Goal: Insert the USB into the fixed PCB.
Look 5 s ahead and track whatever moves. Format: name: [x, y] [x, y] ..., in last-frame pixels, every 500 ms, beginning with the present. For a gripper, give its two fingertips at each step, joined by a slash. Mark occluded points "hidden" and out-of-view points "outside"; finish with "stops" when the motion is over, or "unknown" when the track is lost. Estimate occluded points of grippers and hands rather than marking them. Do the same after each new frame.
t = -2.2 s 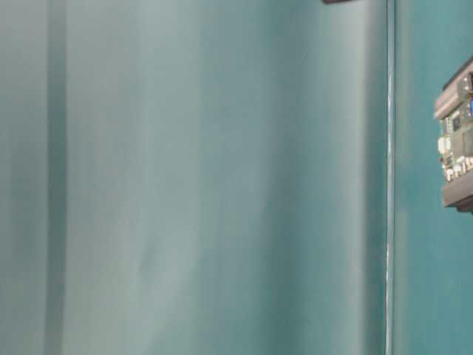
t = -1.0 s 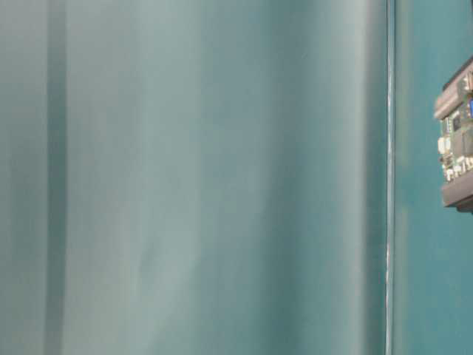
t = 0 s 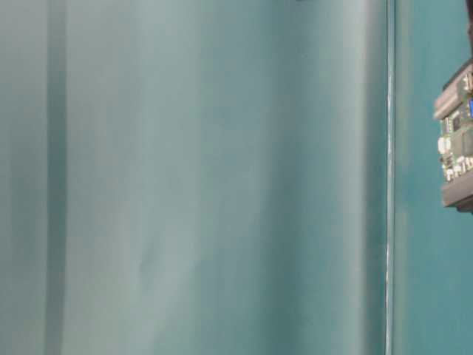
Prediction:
right gripper: outside outside [464, 84]/[472, 81] [466, 90]/[472, 87] [468, 97]/[472, 95] [467, 98]/[472, 95] [469, 97]/[472, 95] outside outside [454, 62]/[466, 59] [441, 37]/[458, 34]

